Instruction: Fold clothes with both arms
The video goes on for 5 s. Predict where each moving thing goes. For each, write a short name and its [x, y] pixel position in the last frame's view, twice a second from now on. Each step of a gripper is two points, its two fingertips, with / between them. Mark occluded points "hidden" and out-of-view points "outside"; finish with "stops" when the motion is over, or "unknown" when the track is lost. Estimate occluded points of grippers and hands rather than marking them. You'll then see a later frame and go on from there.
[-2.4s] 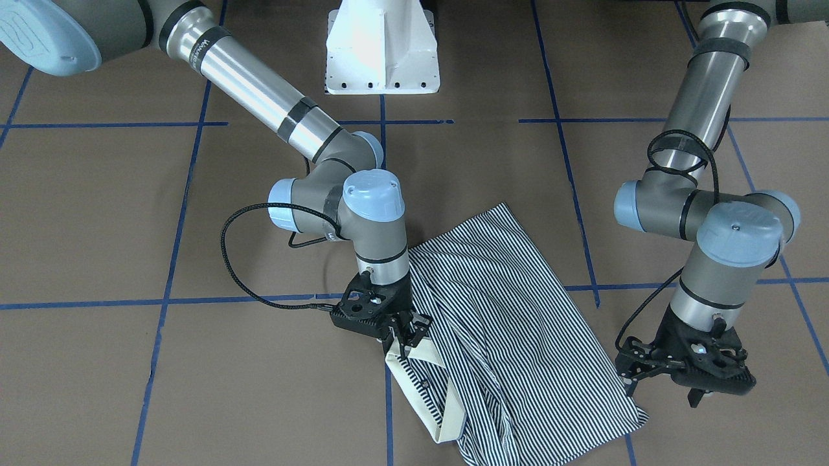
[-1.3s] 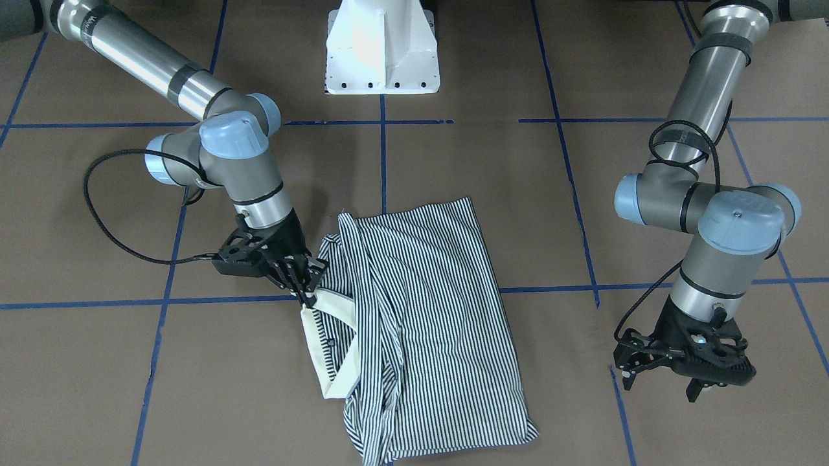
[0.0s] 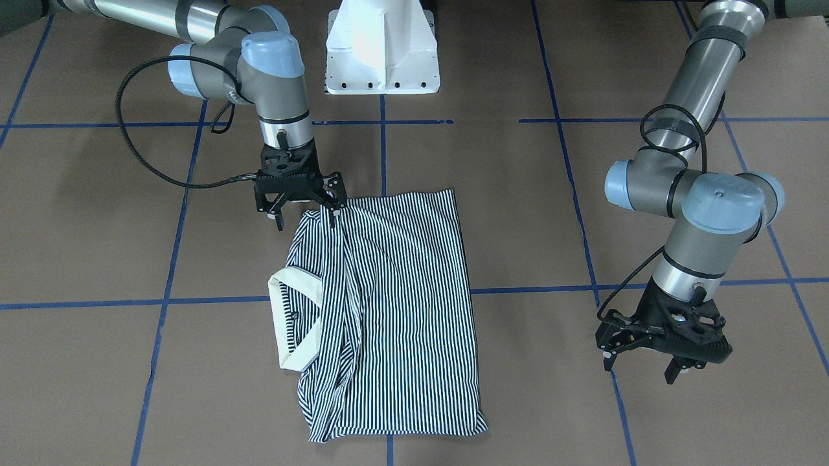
striped shirt with white collar: [385, 317] [385, 317] [385, 317] [385, 317] [385, 317] [385, 317] [385, 317] [382, 315] [377, 311] [371, 306] [370, 306]
robot's left gripper: [666, 381]/[609, 368] [647, 374]/[592, 362] [640, 371]/[586, 359] [639, 371]/[585, 358] [637, 369]/[583, 357] [637, 368]/[583, 356] [637, 368]/[583, 356] [633, 366]/[580, 354] [631, 366]/[578, 353] stops
robot's right gripper: [330, 228]/[282, 231] [349, 200]/[306, 210] [346, 193]/[312, 202] [329, 201]/[322, 203] [329, 199]/[322, 201] [334, 196]/[317, 201] [331, 197]/[321, 200] [316, 194]/[316, 195] [288, 192]/[287, 192] [303, 180]/[283, 183] [324, 194]/[277, 202]

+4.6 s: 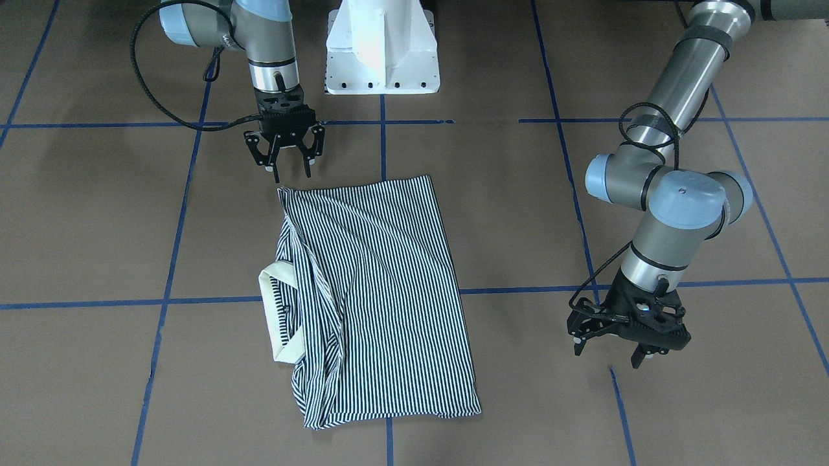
robot's left gripper: [631, 365]/[578, 353] [627, 360]/[575, 348] [623, 353]/[572, 342] [621, 351]/[570, 340] [620, 351]/[570, 339] [620, 351]/[570, 339] [619, 350]/[568, 339] [617, 350]/[567, 338] [615, 349]/[565, 337] [611, 348]/[560, 335] [607, 346]/[556, 333]
robot's right gripper: [306, 178]/[281, 183] [329, 203]/[281, 211] [345, 267]/[310, 271] [338, 285]/[320, 288] [330, 287]/[317, 289] [318, 288]/[318, 288] [294, 287]/[294, 287] [285, 290]/[284, 290] [297, 295]/[253, 302] [318, 312]/[265, 322] [318, 348]/[266, 356]

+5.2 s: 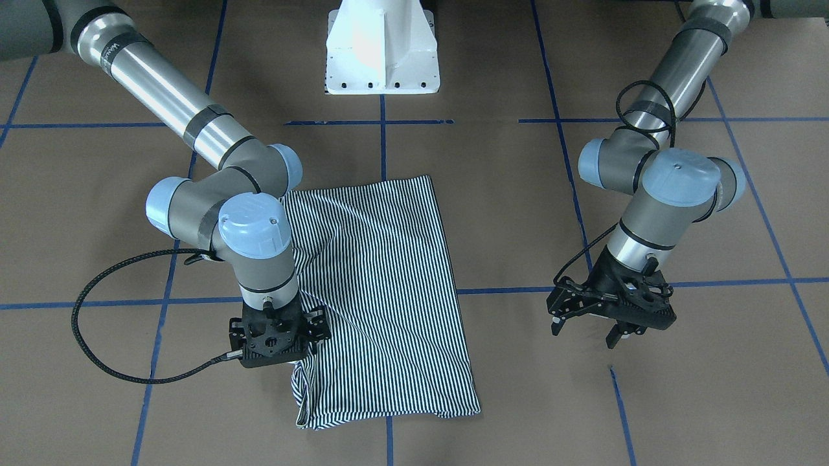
robot's left gripper: [606, 345]/[555, 333] [599, 342]/[549, 329] [590, 337]/[540, 324] [536, 290]/[490, 278] [469, 216]/[428, 206] [446, 195]/[420, 195] [442, 189]/[420, 190] [437, 185]/[417, 186] stops
robot's right gripper: [314, 351]/[262, 359] [285, 359]/[232, 369] [273, 355]/[218, 365] [266, 301]/[211, 313] [263, 243]/[213, 250] [263, 226]/[223, 229] stops

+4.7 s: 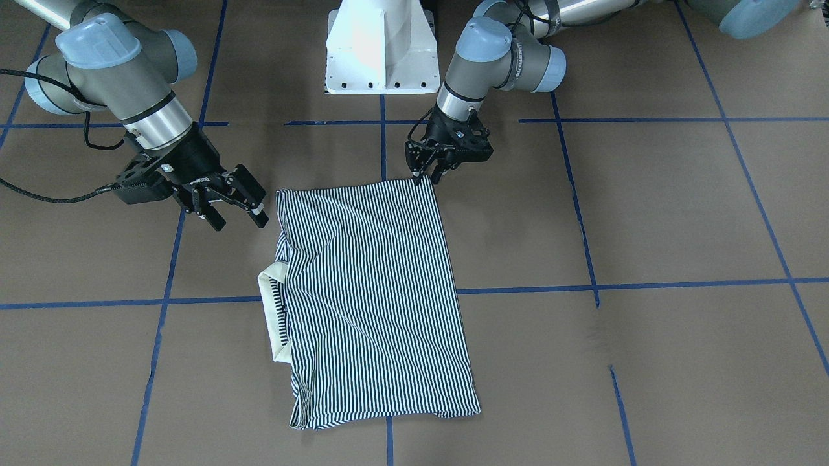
robot's left gripper: [432, 183]/[414, 184] [430, 184]/[416, 184] [421, 181]/[420, 181] [419, 179]/[418, 179] [417, 177]/[416, 177] [414, 175]/[414, 175] [414, 175]/[413, 175] [414, 175]/[413, 175] stops
robot's right gripper: [264, 226]/[225, 229] [264, 226]/[225, 229] [270, 226]/[233, 227] [304, 224]/[274, 214] [324, 210]/[294, 196] [328, 206]/[298, 192] [330, 215]/[301, 200] [326, 218]/[298, 203] [324, 219]/[298, 205] [315, 217]/[307, 213] [316, 214]/[315, 213]

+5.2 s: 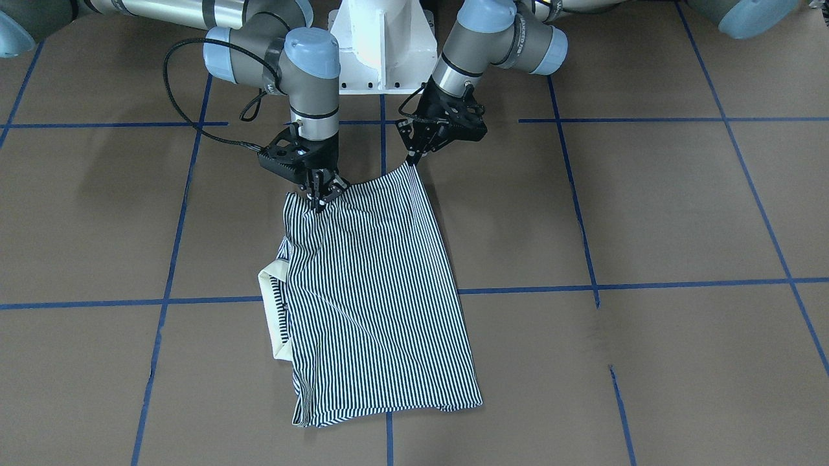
striped shirt with white collar: [370, 303] [378, 247] [381, 213] [383, 213] [387, 239] [387, 245] stops
robot's left gripper: [410, 165]/[409, 165] [413, 123]/[412, 123] [429, 72]/[428, 72] [439, 119]/[438, 119] [451, 186]/[450, 186] [462, 253]/[461, 253] [466, 275]/[465, 276] [488, 284]/[469, 284] [558, 300]/[506, 295] [568, 303]/[516, 297] [568, 302]/[516, 296]
robot's right gripper: [320, 211]/[318, 211] [322, 174]/[320, 173] [323, 119]/[322, 118] [337, 154]/[336, 154] [360, 227]/[358, 226] [353, 272]/[352, 272] [348, 284]/[346, 284] [356, 287]/[346, 283] [392, 272]/[348, 263] [408, 244]/[361, 244] [396, 256]/[350, 257]

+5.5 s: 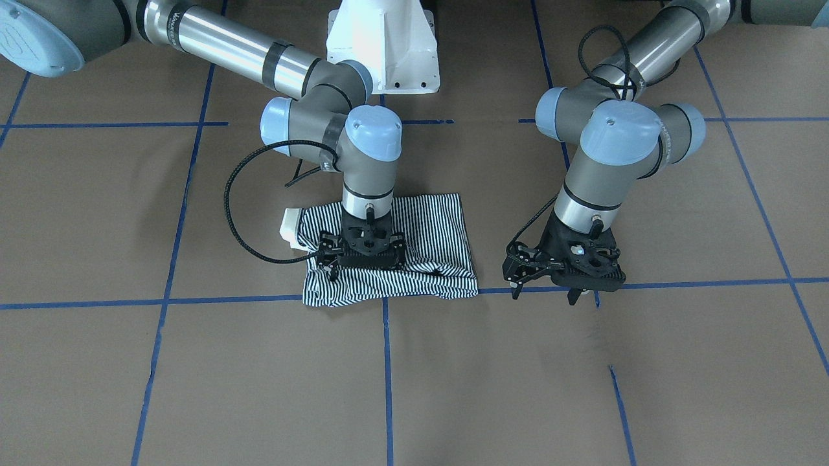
striped shirt with white collar: [386, 249] [385, 255] [384, 261] stops
robot's left gripper: [567, 302]/[515, 296] [562, 300]/[511, 295] [490, 270]/[442, 268] [459, 272]/[413, 272] [483, 298]/[437, 302] [529, 330]/[480, 333] [615, 320]/[559, 310] [804, 267]/[732, 247] outside outside outside
robot's right gripper: [375, 300]/[327, 300] [347, 356]/[291, 358] [322, 368]/[262, 372] [311, 365]/[252, 369] [306, 365]/[247, 368] [299, 362]/[240, 366] [218, 328]/[158, 336] [27, 278]/outside outside outside outside

